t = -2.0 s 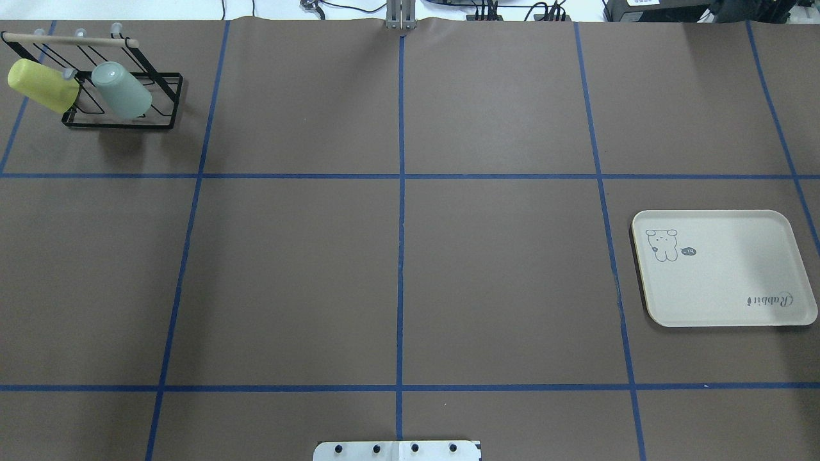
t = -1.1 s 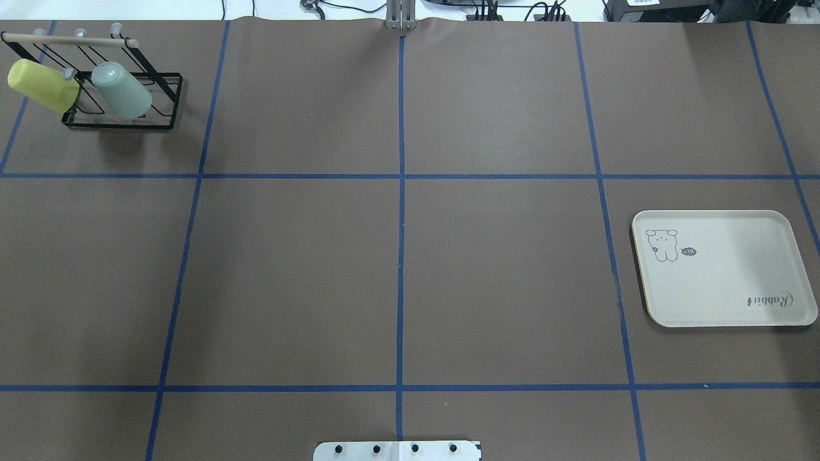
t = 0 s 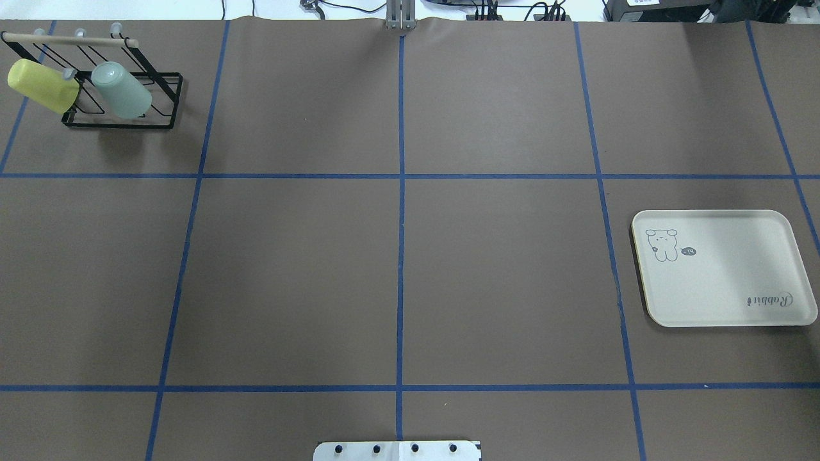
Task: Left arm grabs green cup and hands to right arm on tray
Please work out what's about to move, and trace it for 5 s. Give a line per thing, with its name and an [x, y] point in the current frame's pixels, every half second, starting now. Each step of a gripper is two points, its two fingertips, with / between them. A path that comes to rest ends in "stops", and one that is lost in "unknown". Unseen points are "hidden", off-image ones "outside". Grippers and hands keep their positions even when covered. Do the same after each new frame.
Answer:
pale green cup: [122, 90] [122, 90] [122, 90] [122, 90] [122, 90] [124, 92] [120, 85] [106, 63] [92, 48] [117, 46] [172, 44]
robot's left gripper: outside [29, 58]/[76, 77] [74, 52]/[120, 69] [89, 62]/[131, 79] [97, 73]/[138, 89] [105, 79]/[137, 92] [102, 69]/[132, 82] [91, 46]/[122, 59] [63, 29]/[96, 42] [83, 28]/[118, 33] [154, 38]/[186, 34]
robot's right gripper: outside [765, 139]/[804, 118] [728, 139]/[768, 120] [725, 139]/[765, 121] [725, 140]/[765, 121] [725, 140]/[765, 121] [725, 139]/[764, 120] [724, 139]/[764, 120] [722, 136]/[762, 117] [685, 123]/[727, 109] [633, 97]/[672, 98]

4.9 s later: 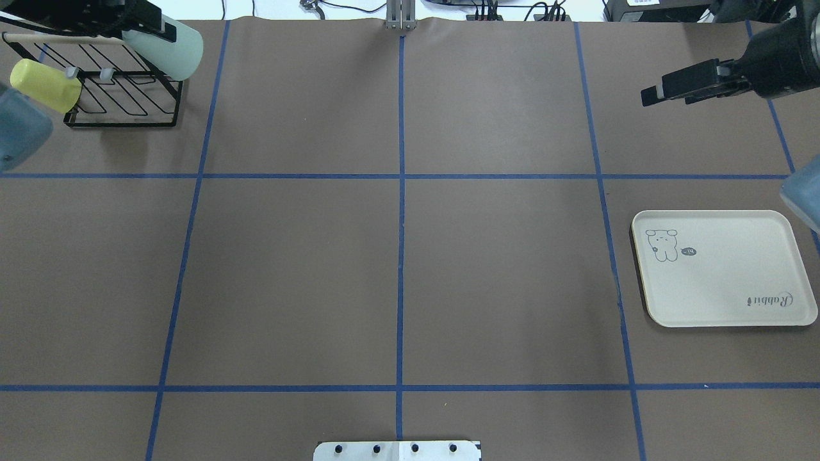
pale green cup: [164, 45] [215, 49] [265, 83] [292, 111] [320, 136] [343, 151] [355, 158] [356, 159] [355, 163] stops
robot's left gripper: [144, 37]/[176, 34] [195, 44]/[223, 32] [244, 82]/[271, 68] [274, 118]/[291, 98] [309, 141]/[320, 119] [333, 159]/[344, 139] [339, 159]/[350, 140] [340, 160]/[351, 141] [339, 164]/[350, 145] stops
robot's right gripper: [642, 99]/[682, 97] [584, 78]/[617, 90] [515, 90]/[536, 108] [516, 103]/[513, 123] [504, 100]/[483, 123] [475, 111]/[452, 134] [431, 161]/[416, 170] [411, 179]/[399, 183] [410, 176]/[398, 181] [406, 174]/[397, 179] [387, 165]/[386, 173]

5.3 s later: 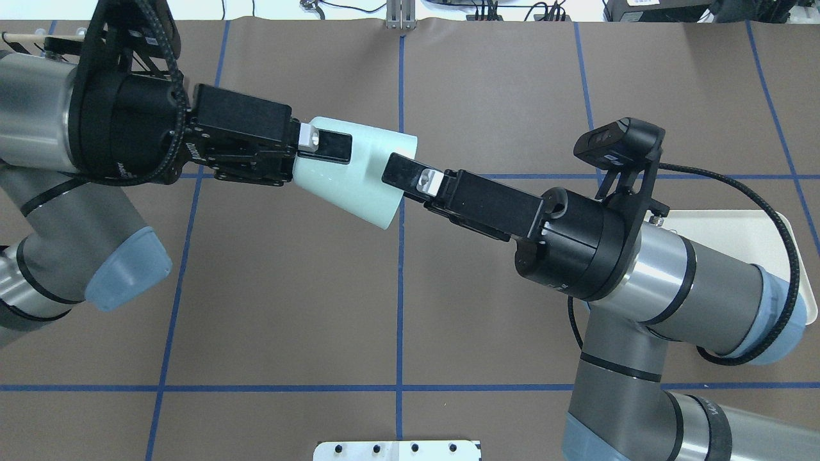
pale green cup: [357, 170] [360, 176] [363, 181] [371, 172] [379, 163] [397, 153] [431, 141] [472, 135] [554, 156] [639, 174] [711, 179]
robot's left gripper: [341, 170]/[352, 152] [344, 177]/[355, 159] [347, 183]/[358, 166] [343, 189]/[356, 169] [338, 189]/[352, 166] [333, 189]/[348, 166] [326, 184]/[347, 162] [294, 176]/[325, 166] [217, 148]/[257, 149] [74, 142]/[117, 158] outside
robot's right gripper: [384, 165]/[384, 173] [379, 166]/[382, 173] [375, 166]/[377, 170] [377, 165]/[377, 165] [384, 160]/[384, 161] [394, 135]/[395, 136] [411, 118]/[413, 119] [472, 125]/[474, 126] [542, 149]/[544, 150] [621, 164]/[624, 164] [716, 164]/[719, 164]

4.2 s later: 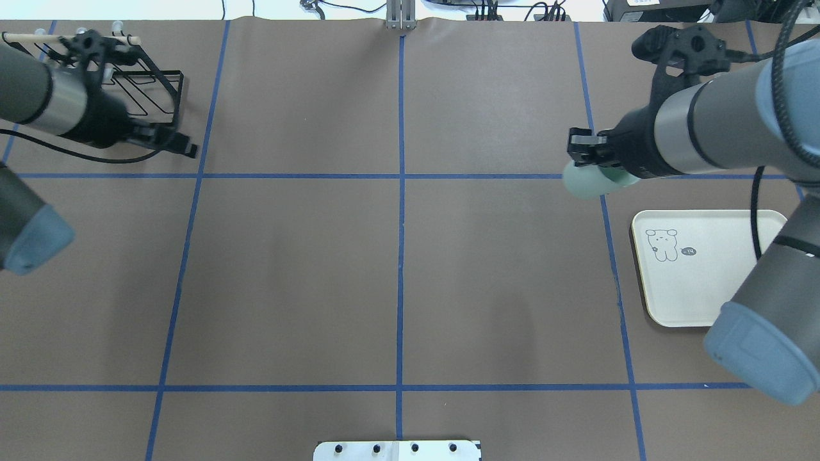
pale green cup: [601, 172] [673, 177] [744, 182] [797, 194] [792, 221] [763, 237] [745, 245] [735, 243] stops
robot's left gripper: [154, 142]/[196, 151] outside/[44, 157] outside outside outside outside outside outside outside outside outside
robot's right gripper: [576, 159]/[579, 160] [665, 164]/[668, 163] [753, 171]/[755, 170] [786, 196]/[789, 195] [776, 223]/[779, 222] [738, 241]/[740, 241] [719, 238]/[725, 237] [696, 225]/[739, 218] [736, 206]/[786, 195] outside outside

